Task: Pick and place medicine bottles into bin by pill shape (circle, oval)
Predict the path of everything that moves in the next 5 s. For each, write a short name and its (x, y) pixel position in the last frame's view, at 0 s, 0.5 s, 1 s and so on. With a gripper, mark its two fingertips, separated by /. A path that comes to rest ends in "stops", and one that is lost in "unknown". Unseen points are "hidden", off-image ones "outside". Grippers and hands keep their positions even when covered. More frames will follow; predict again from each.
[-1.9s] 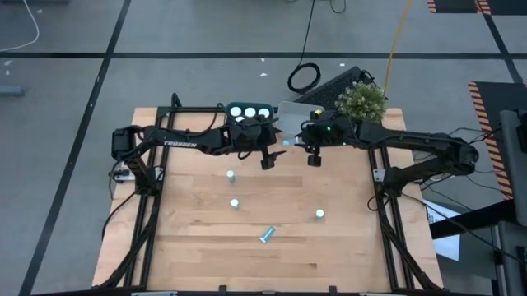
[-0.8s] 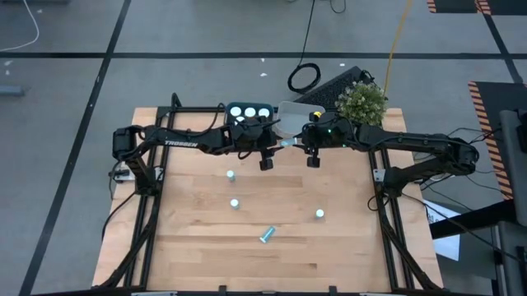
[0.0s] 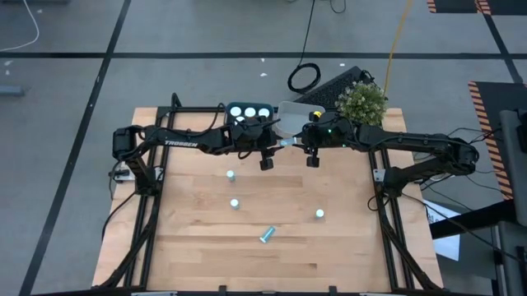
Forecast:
blue vial with white cap: (288, 141) (288, 141) (288, 142) (288, 142) (287, 142) (292, 136) (301, 137) (307, 142) stops
robot's left gripper: (282, 139)/(284, 147) (282, 139)/(284, 147) (283, 141)/(284, 147) (283, 141)/(284, 147) (283, 141)/(284, 146) (283, 134)/(284, 140) (298, 139)/(298, 145) (305, 144)/(304, 150) (305, 144)/(304, 150) (305, 145)/(304, 151) (304, 138)/(302, 150)
robot's right gripper: (293, 144)/(293, 137) (293, 144)/(293, 137) (293, 144)/(293, 137) (292, 143)/(293, 137) (291, 144)/(292, 135) (300, 138)/(301, 124) (302, 139)/(303, 125) (307, 145)/(308, 131) (309, 147)/(310, 135) stops

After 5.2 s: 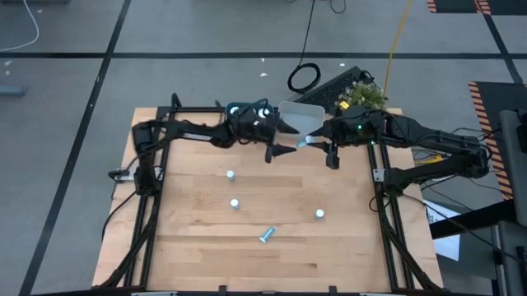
blue vial with white cap: (306, 141) (296, 126) (290, 108) (288, 112) stops
robot's left gripper: (299, 134)/(297, 150) (260, 112)/(263, 130) (253, 113)/(256, 127) (254, 117)/(257, 131) (255, 116)/(258, 131) (257, 118)/(260, 133) (257, 118)/(260, 133) (259, 122)/(261, 137) (262, 147)/(262, 163) (254, 204)/(252, 221) (255, 238)/(250, 252)
robot's right gripper: (308, 143)/(309, 136) (296, 126)/(298, 120) (288, 108)/(291, 103) (288, 112)/(290, 108) (287, 114)/(290, 109) (288, 114)/(290, 110) (287, 116)/(291, 109) (297, 118)/(302, 109) (298, 160)/(300, 149) (292, 198)/(292, 186) (289, 213)/(289, 200)

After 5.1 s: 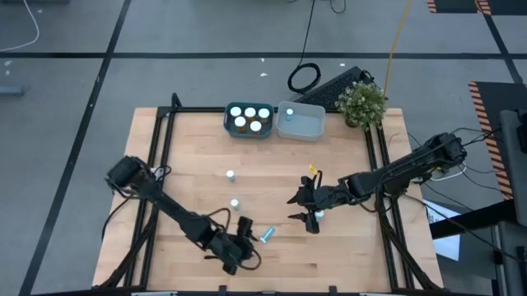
blue vial with white cap: (267, 234) (267, 234) (267, 234) (267, 234) (267, 234) (267, 234) hidden hidden (270, 225) (277, 213) (281, 203)
robot's left gripper: (258, 240)/(253, 254) (263, 237)/(257, 245) (266, 228)/(259, 232) (276, 230)/(262, 228) (277, 238)/(265, 233) (271, 236)/(263, 233) (268, 230)/(263, 230) (269, 226)/(263, 227) (269, 223)/(264, 225) (281, 204)/(279, 210) (282, 197)/(283, 204)
robot's right gripper: (289, 216)/(288, 204) (290, 223)/(289, 210) (298, 223)/(296, 210) (302, 220)/(299, 207) (307, 215)/(305, 202) (307, 215)/(305, 202) (306, 214)/(304, 200) stops

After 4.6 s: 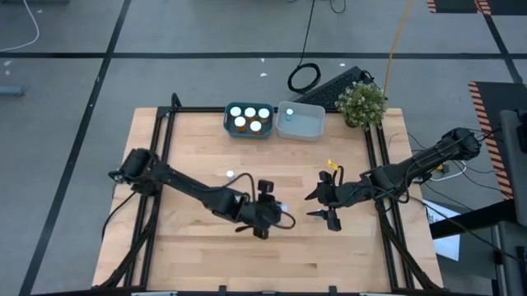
blue vial with white cap: (280, 209) (282, 201) (285, 198) (289, 195) stops
robot's left gripper: (281, 203)/(280, 210) (283, 196)/(284, 204) (298, 196)/(298, 205) (296, 189)/(297, 197) (296, 189)/(296, 197) (296, 189)/(296, 197) (294, 183)/(296, 200) (297, 188)/(297, 200) (298, 192)/(298, 199) stops
robot's right gripper: (307, 214)/(306, 200) (303, 211)/(302, 197) (297, 205)/(296, 191) (293, 202)/(293, 188) (289, 198)/(289, 190) (289, 198)/(290, 191) (290, 197)/(290, 191) (290, 197)/(290, 191) (290, 197)/(290, 191) (292, 201)/(292, 189) (309, 201)/(311, 187)

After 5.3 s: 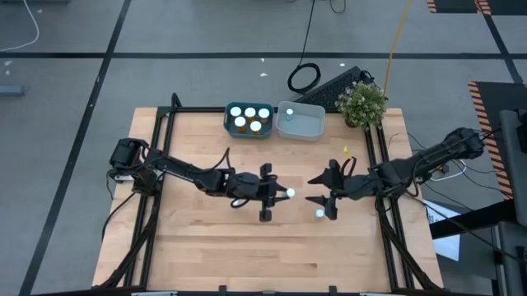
blue vial with white cap: (289, 193) (292, 194) (293, 195) (293, 196) (294, 196) (296, 183) (302, 153) (307, 122) (305, 111) (301, 113) (302, 113)
robot's left gripper: (289, 191)/(289, 197) (292, 193)/(293, 199) (294, 193)/(295, 199) (294, 193)/(295, 199) (295, 193)/(295, 199) (294, 189)/(295, 199) (279, 170)/(284, 187) (277, 167)/(281, 180) (278, 164)/(282, 177) stops
robot's right gripper: (307, 197)/(309, 183) (289, 197)/(291, 181) (292, 199)/(293, 183) (294, 203)/(294, 188) (294, 200)/(294, 191) (294, 198)/(294, 191) (296, 169)/(297, 162) (304, 120)/(307, 115) (302, 114)/(305, 109) (298, 116)/(301, 112) (298, 116)/(301, 111)

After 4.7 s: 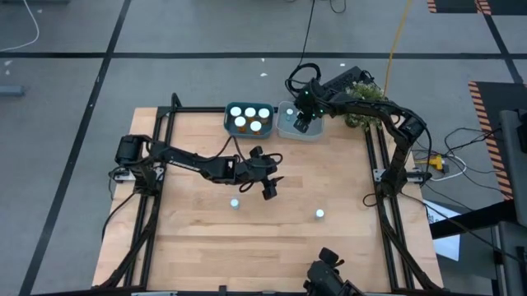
robot's left gripper: (279, 164)/(283, 176) (278, 164)/(283, 176) (278, 164)/(283, 176) (279, 168)/(283, 181) (279, 177)/(283, 191) (278, 196)/(281, 210) (278, 202)/(281, 216) stops
robot's right gripper: (297, 117)/(300, 112) (297, 116)/(301, 110) (300, 112)/(305, 105) (308, 129)/(313, 120) (310, 169)/(314, 158) (312, 212)/(312, 200) (319, 228)/(318, 217) (317, 220)/(317, 209) stops

